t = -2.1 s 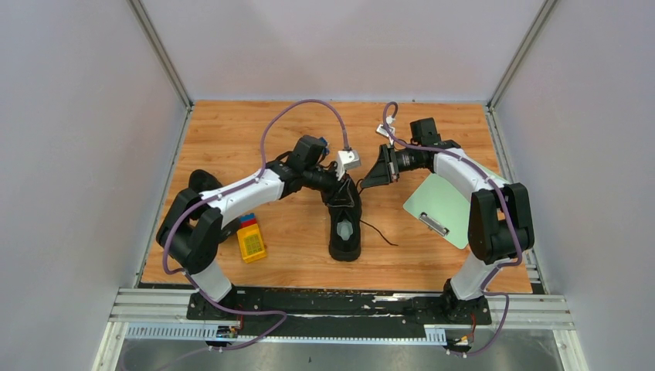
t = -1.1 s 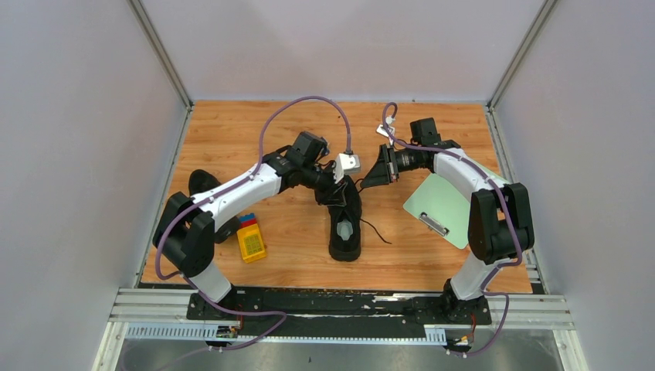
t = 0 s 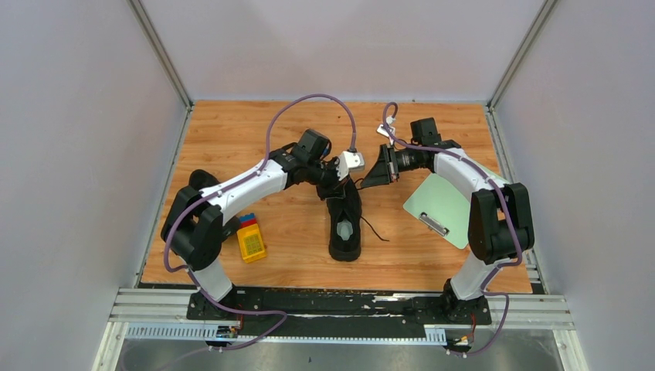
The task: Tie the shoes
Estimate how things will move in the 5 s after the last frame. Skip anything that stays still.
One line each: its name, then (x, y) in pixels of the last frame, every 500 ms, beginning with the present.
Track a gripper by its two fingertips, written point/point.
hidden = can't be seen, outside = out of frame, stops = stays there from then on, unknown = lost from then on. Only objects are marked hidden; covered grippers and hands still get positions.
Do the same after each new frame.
robot's right gripper: (361, 184)/(361, 184) (363, 185)/(365, 185) (363, 213)/(365, 211) (353, 208)/(353, 208) (358, 204)/(359, 202) (348, 201)/(348, 196) (350, 201)/(350, 196) (352, 198)/(352, 193) (347, 201)/(347, 196) (344, 197)/(344, 196) (344, 196)/(344, 196)

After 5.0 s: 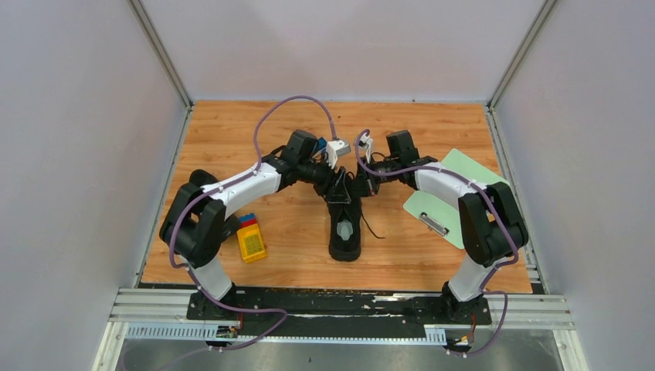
robot's right gripper: (344, 196)/(344, 195) (343, 196)/(343, 196) (343, 195)/(344, 195) (345, 196)/(345, 196) (346, 197)/(346, 197) (346, 196)/(346, 196) (346, 198)/(347, 198) (344, 204)/(344, 203) (360, 193)/(362, 192) (350, 194)/(353, 194) (347, 197)/(348, 196)

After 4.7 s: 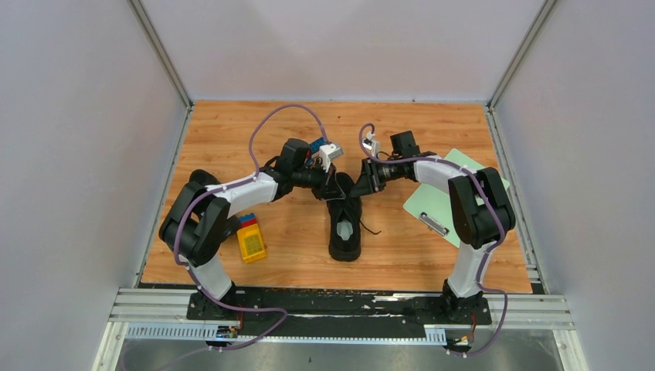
robot's left gripper: (346, 196)/(346, 196) (346, 196)/(346, 196) (345, 192)/(346, 193) (344, 193)/(345, 194) (345, 192)/(345, 192) (340, 188)/(344, 194) (340, 186)/(345, 195) (344, 179)/(351, 186) (352, 182)/(352, 182) (336, 196)/(336, 196) (319, 209)/(319, 209)
robot's right gripper: (349, 195)/(351, 194) (346, 197)/(348, 196) (344, 198)/(345, 197) (341, 200)/(341, 200) (340, 200)/(341, 200) (342, 199)/(342, 199) (344, 196)/(344, 196) (344, 196)/(344, 196) (347, 194)/(347, 194) (358, 195)/(359, 195) (372, 199)/(372, 199)

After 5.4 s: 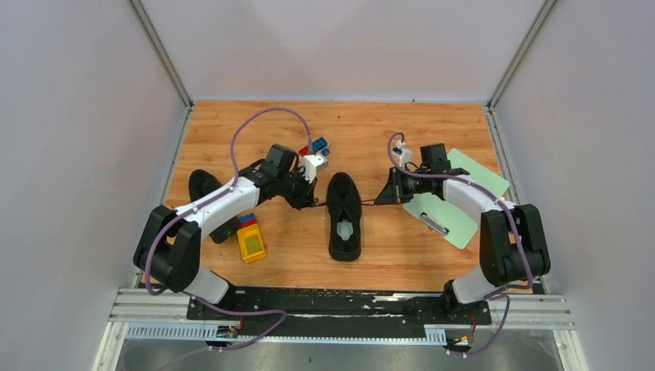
black lace-up shoe: (345, 216) (345, 216) (345, 216) (345, 216) (345, 216) (345, 216) (345, 216) (345, 216) (376, 191) (384, 177) (385, 176)
robot's left gripper: (314, 204)/(314, 204) (302, 203)/(302, 203) (301, 204)/(301, 204) (295, 214)/(295, 214) (295, 191)/(304, 199) (276, 182)/(289, 194) (238, 188)/(256, 196) (227, 188)/(246, 194) (223, 188)/(243, 195) (196, 189)/(217, 200) (208, 202)/(218, 210)
robot's right gripper: (375, 202)/(376, 202) (382, 200)/(382, 200) (384, 202)/(384, 202) (388, 201)/(389, 201) (376, 194)/(381, 194) (362, 208)/(370, 197) (346, 245)/(347, 226) (348, 240)/(348, 239) (374, 205)/(374, 204) (380, 199)/(383, 183) (389, 189)/(401, 168)

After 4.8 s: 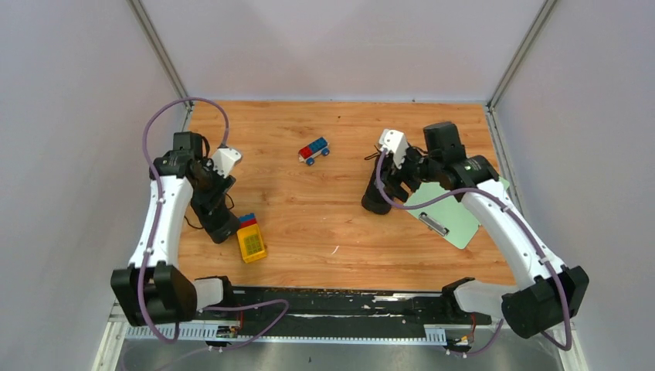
black lace-up shoe: (213, 206) (212, 210) (211, 208) (211, 201) (227, 113) (315, 220) (326, 223) (332, 221) stops
robot's left gripper: (203, 195)/(216, 205) (210, 207)/(220, 215) (201, 206)/(218, 216) (214, 220)/(214, 220) (237, 157)/(237, 157) (303, 230)/(303, 230) (325, 241)/(325, 241) (335, 236)/(341, 243) (294, 176)/(306, 182) (296, 214)/(303, 216) (304, 220)/(304, 220)
robot's right gripper: (383, 190)/(393, 169) (395, 193)/(407, 173) (395, 194)/(407, 175) (395, 194)/(407, 175) (396, 192)/(409, 174) (399, 189)/(413, 173) (394, 204)/(406, 191) (391, 222)/(399, 207) (401, 218)/(413, 201) (402, 204)/(415, 187) (397, 207)/(410, 191)

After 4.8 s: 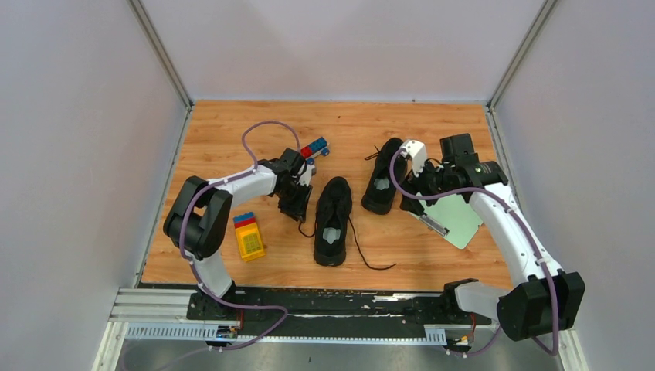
robot's left gripper: (300, 220)/(305, 221) (304, 215)/(304, 215) (323, 185)/(323, 185) (334, 181)/(334, 181) (337, 179)/(337, 179) (329, 158)/(333, 174) (331, 165)/(331, 169) (335, 167)/(335, 169) (335, 168)/(335, 168) (326, 179)/(326, 179) (321, 175)/(321, 175)
robot's right gripper: (401, 207)/(414, 191) (388, 193)/(400, 180) (363, 150)/(375, 136) (348, 161)/(354, 157) (344, 159)/(344, 159) (336, 152)/(337, 152) (336, 147)/(336, 146) (336, 147)/(336, 146) (338, 154)/(340, 146) (390, 247)/(390, 235) (393, 263)/(388, 254)

